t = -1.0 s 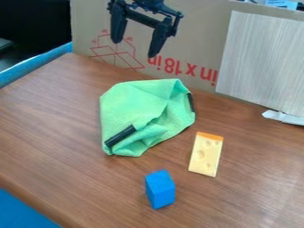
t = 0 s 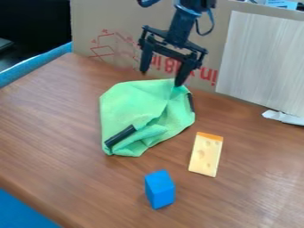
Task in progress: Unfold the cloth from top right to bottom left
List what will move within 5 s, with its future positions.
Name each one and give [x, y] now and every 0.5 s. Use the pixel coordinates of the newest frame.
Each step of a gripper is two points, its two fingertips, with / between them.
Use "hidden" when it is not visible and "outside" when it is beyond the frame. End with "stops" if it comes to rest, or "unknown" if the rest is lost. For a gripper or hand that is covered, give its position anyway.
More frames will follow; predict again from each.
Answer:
green cloth with black tape: [144, 115] [144, 115] [144, 115] [144, 116] [140, 115] [123, 114] [110, 119] [99, 120] [88, 121] [76, 122] [65, 123]
small red object: hidden hidden hidden hidden [119, 117] [116, 116] [110, 118] [101, 119] [90, 120] [78, 122] [67, 122]
black robot gripper: [143, 72]/[177, 86] [149, 79]/[182, 91] [154, 84]/[181, 93] [157, 89]/[169, 93] [134, 81]/[142, 83] [93, 76]/[101, 78] [56, 91]/[65, 93] [37, 97]/[44, 99] [23, 101]/[27, 104] [9, 106]/[10, 108] [0, 109]/[0, 111]

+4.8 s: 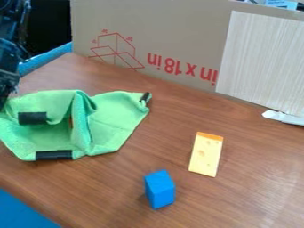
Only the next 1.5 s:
green cloth with black tape: [69, 123] [60, 122] [51, 122] [44, 121]
small red object: [71, 122] [62, 122] [52, 122] [45, 122]

